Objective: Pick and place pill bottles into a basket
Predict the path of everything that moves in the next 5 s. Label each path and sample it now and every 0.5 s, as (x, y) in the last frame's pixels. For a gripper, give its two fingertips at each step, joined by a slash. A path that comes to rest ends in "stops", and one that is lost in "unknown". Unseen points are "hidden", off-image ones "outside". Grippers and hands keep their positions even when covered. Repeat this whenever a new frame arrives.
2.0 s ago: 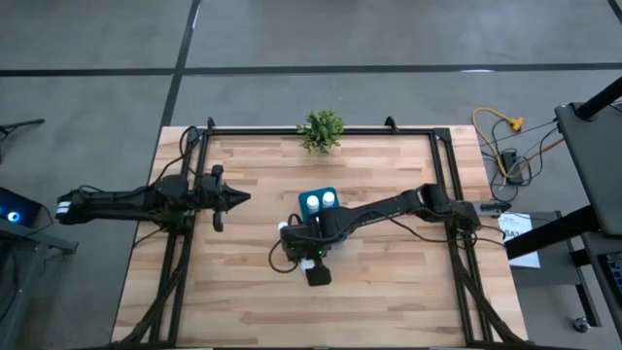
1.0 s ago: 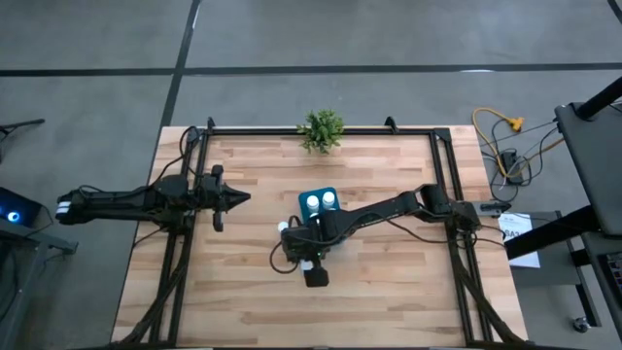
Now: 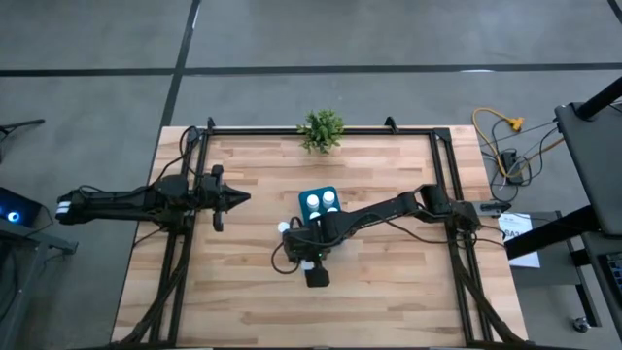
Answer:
white pill bottle: (307, 266) (306, 263) (305, 261) (304, 259) hidden (315, 219) (324, 221) (335, 225) stops
robot's right gripper: (308, 277)/(306, 258) (306, 273)/(305, 262) (307, 273)/(305, 264) (300, 267)/(298, 258) (311, 249)/(309, 240) (311, 223)/(310, 213) (324, 211)/(324, 200) (338, 224)/(338, 215) (339, 227)/(339, 218) stops

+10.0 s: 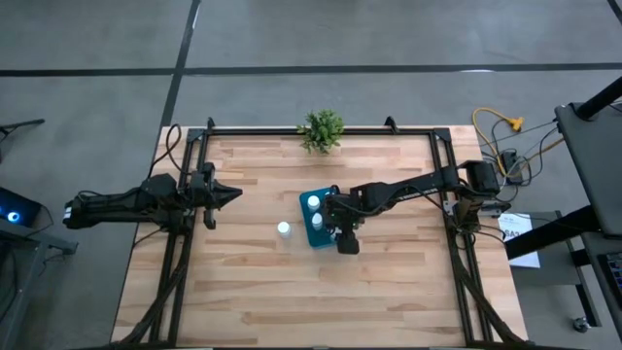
robot's right gripper: (335, 240)/(334, 228) (335, 240)/(334, 229) (335, 244)/(335, 230) (334, 242)/(334, 229) (335, 242)/(334, 230) (332, 241)/(331, 229) (328, 233)/(327, 219) (350, 205)/(350, 192) (370, 204)/(369, 193) (374, 209)/(374, 199) (381, 211)/(381, 211)

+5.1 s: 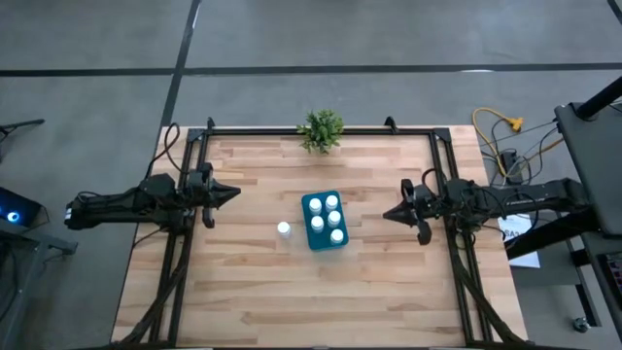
robot's left gripper: (240, 190)/(240, 190) (240, 193)/(240, 193) (238, 185)/(238, 185) (238, 178)/(238, 178) (250, 174)/(251, 187) (260, 179)/(263, 198) (267, 186)/(270, 205) (274, 191)/(276, 210) (279, 203)/(281, 221) (286, 209)/(287, 227) (289, 209)/(290, 227)

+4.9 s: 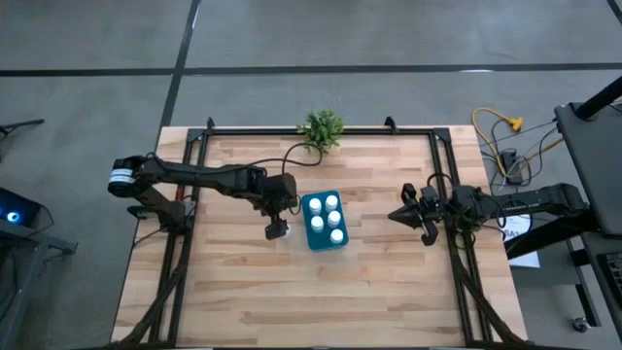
robot's left gripper: (289, 209)/(290, 227) (289, 213)/(290, 230) (289, 216)/(290, 233) (289, 216)/(290, 233) (289, 216)/(291, 233) (290, 219)/(293, 235) (290, 221)/(292, 238) (289, 223)/(291, 238) (289, 226)/(290, 236) (291, 226)/(292, 234) (294, 220)/(294, 229)

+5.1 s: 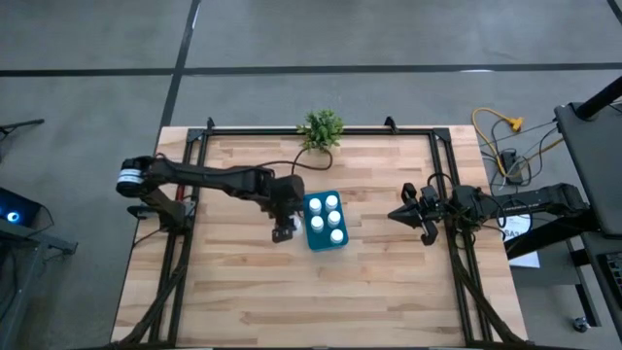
white pill bottle: (295, 225) (307, 231) (316, 237) (320, 240) (321, 239) (321, 238) (322, 235) (322, 234) (319, 237) stops
robot's left gripper: (297, 218)/(297, 227) (310, 217)/(310, 226) (316, 228)/(315, 237) (321, 231)/(320, 240) (322, 231)/(322, 239) (324, 226)/(323, 235) (322, 227)/(321, 236) (322, 223)/(322, 232) (322, 227)/(321, 237) stops

